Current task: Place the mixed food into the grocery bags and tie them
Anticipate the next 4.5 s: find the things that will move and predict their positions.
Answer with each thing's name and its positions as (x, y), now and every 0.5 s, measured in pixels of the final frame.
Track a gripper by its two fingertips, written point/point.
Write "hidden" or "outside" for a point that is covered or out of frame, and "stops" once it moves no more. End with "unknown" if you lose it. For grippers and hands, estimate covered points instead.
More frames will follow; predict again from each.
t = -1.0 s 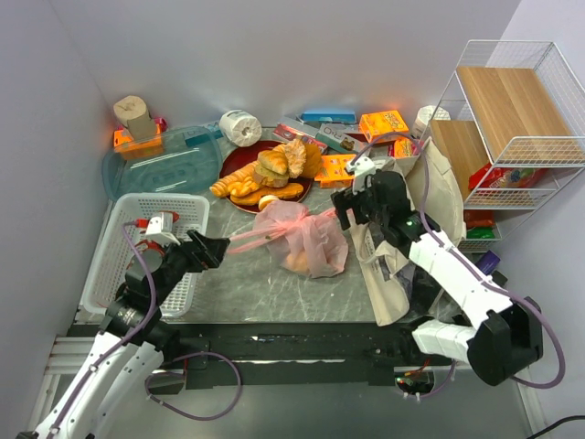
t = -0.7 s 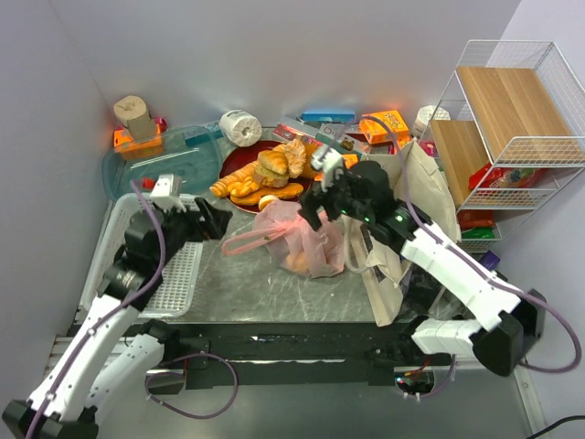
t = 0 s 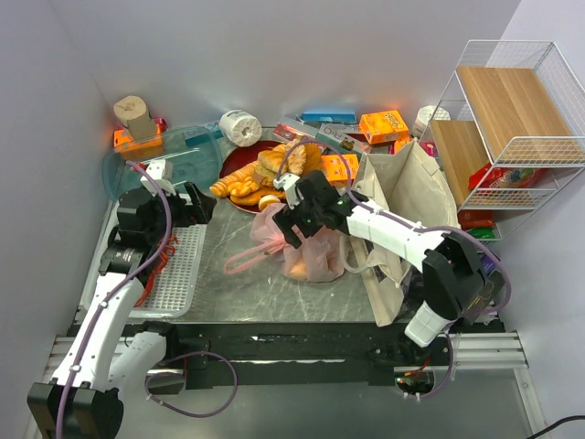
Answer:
pink plastic bag of food: (302, 245) (300, 250) (359, 216) (408, 189) (408, 200) (409, 207) (407, 220) (404, 238) stops
robot's left gripper: (185, 200)/(214, 200) (185, 202)/(213, 201) (185, 202)/(214, 202) (275, 204)/(296, 213) (345, 220)/(360, 222) (372, 222)/(375, 223) (373, 220)/(373, 220) (371, 220)/(371, 220) (332, 185)/(358, 198) (181, 148)/(211, 142)
robot's right gripper: (287, 241)/(306, 222) (291, 240)/(291, 240) (398, 134)/(398, 134) (402, 172)/(402, 172) (412, 187)/(412, 187) (418, 192)/(418, 192) (400, 203)/(400, 203) (384, 231)/(384, 231) (377, 197)/(413, 190) (391, 168)/(425, 167)

